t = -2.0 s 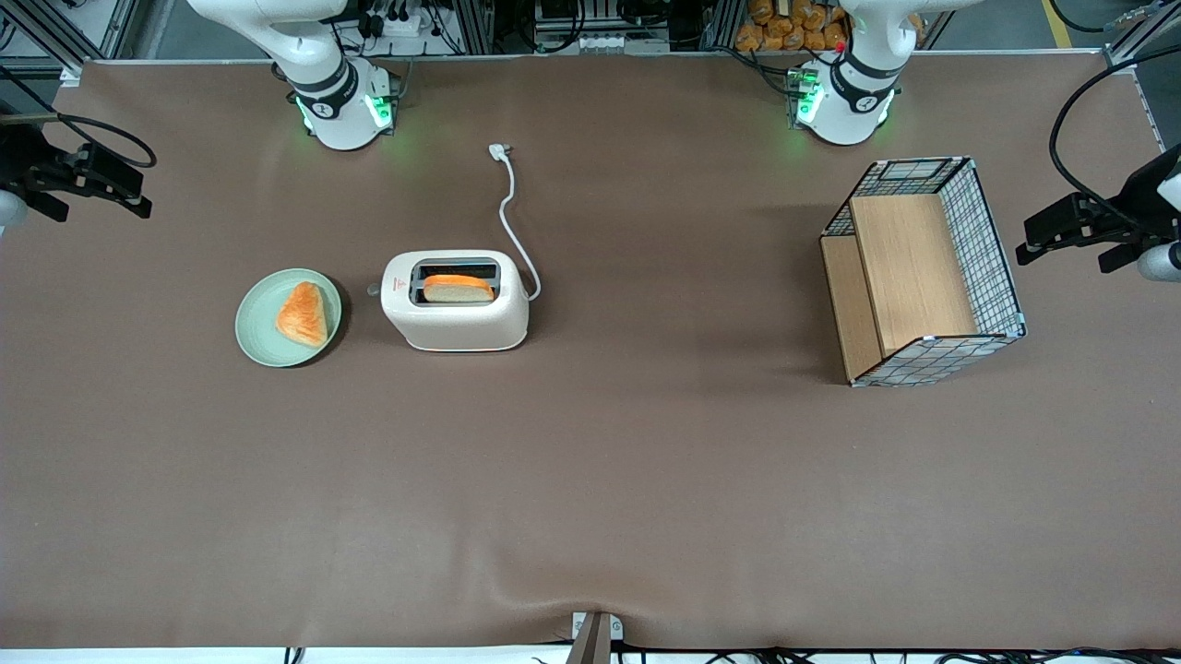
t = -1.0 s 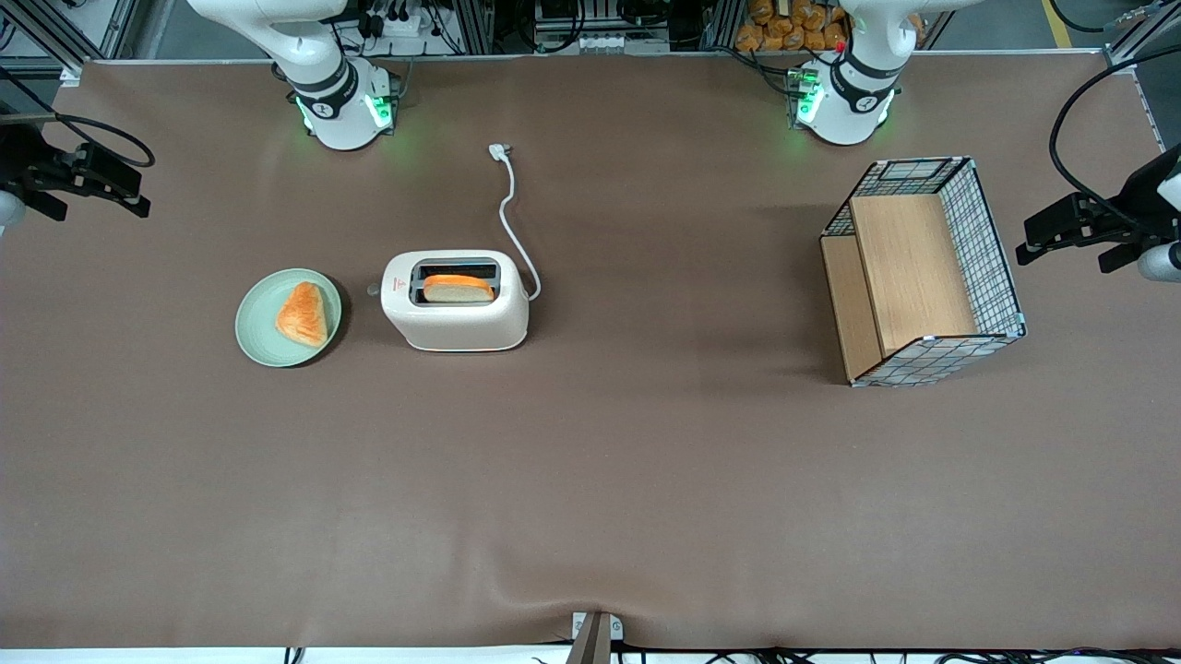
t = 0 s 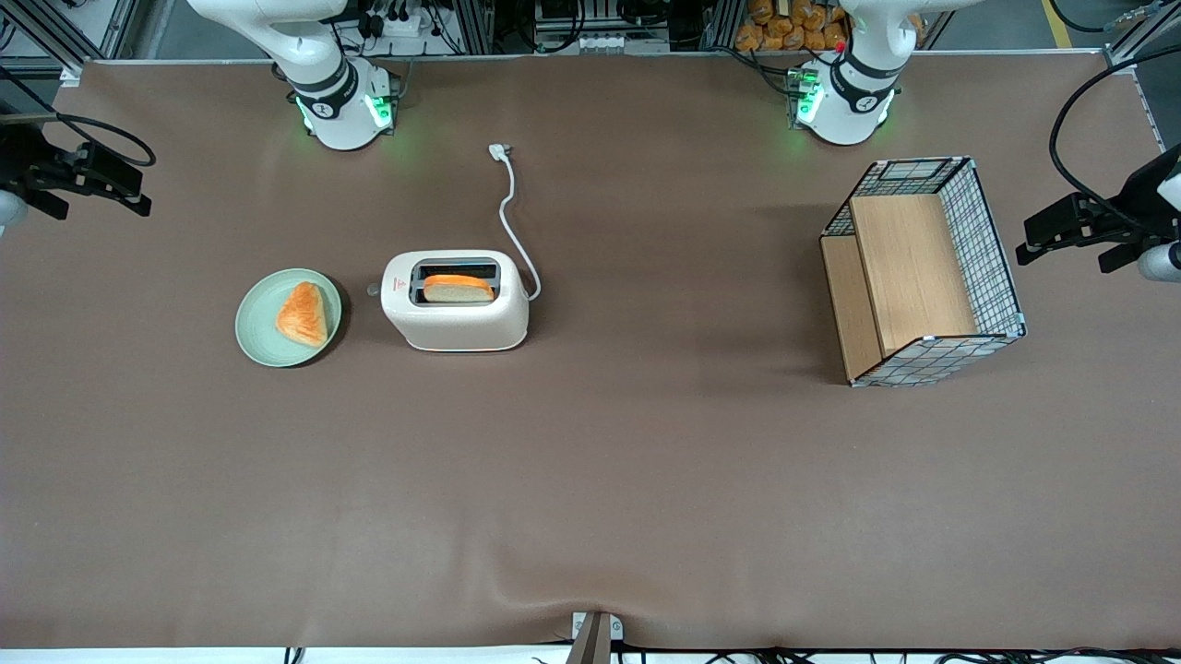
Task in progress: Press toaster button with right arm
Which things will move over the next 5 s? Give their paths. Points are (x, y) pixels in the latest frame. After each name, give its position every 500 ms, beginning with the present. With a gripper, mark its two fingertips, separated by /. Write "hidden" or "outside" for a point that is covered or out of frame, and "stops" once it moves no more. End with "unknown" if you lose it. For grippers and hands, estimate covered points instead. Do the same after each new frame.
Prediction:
gripper: (71, 212)/(146, 211) (71, 212)/(146, 211) (72, 213)/(147, 212) (76, 214)/(151, 213) (75, 215)/(150, 213) (75, 215)/(150, 214) (103, 238)/(173, 236) (127, 255)/(194, 252) (158, 265)/(219, 261) (220, 287)/(245, 286) (291, 299)/(292, 299)

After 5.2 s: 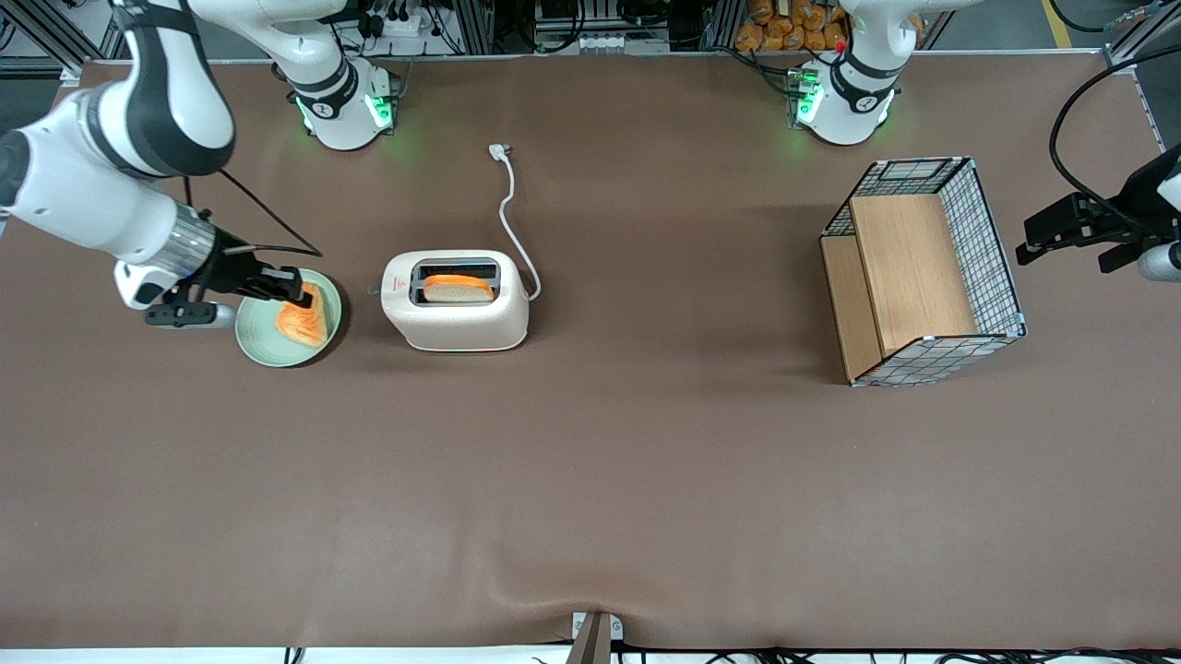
gripper: (311, 303)/(311, 303) (344, 303)/(345, 303) (356, 298)/(356, 298) (367, 293)/(367, 293) (370, 294)/(370, 294) (372, 294)/(372, 294) (373, 293)/(373, 293) (381, 295)/(381, 295) (383, 297)/(383, 297) stops

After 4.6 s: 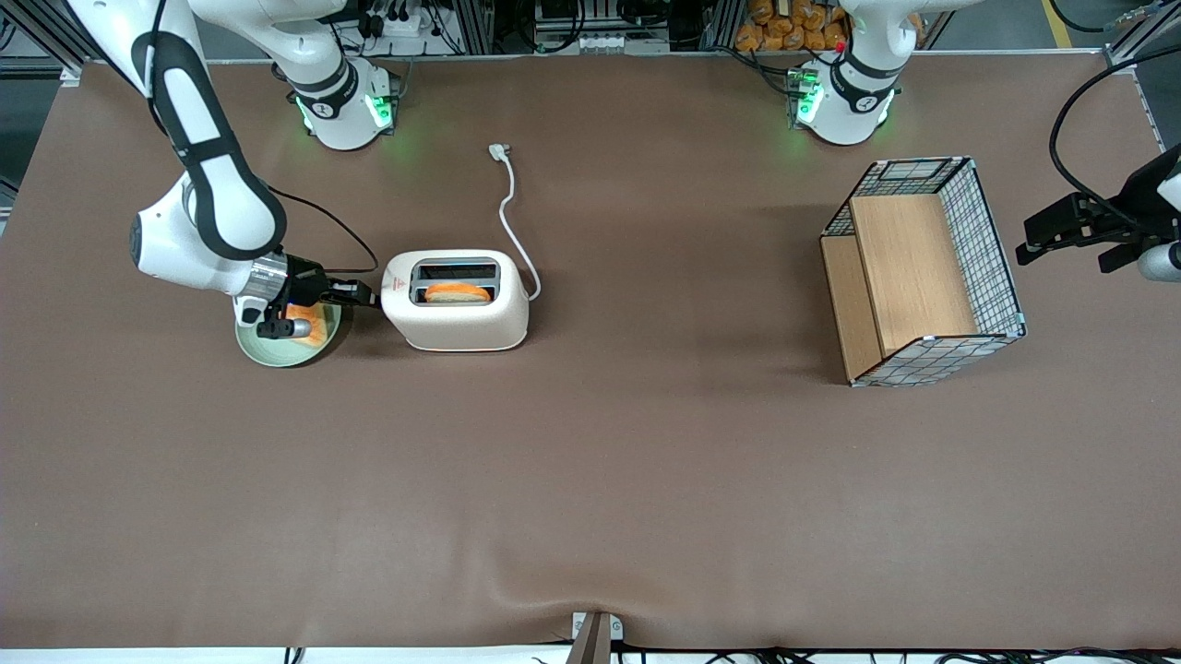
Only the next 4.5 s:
gripper: (388, 302)/(388, 302) (389, 303)/(389, 302) (377, 302)/(377, 302) (328, 292)/(328, 292) (292, 287)/(300, 288) (231, 273)/(258, 273) (161, 255)/(212, 253) (124, 230)/(188, 229) (104, 223)/(171, 222) (88, 216)/(158, 217)

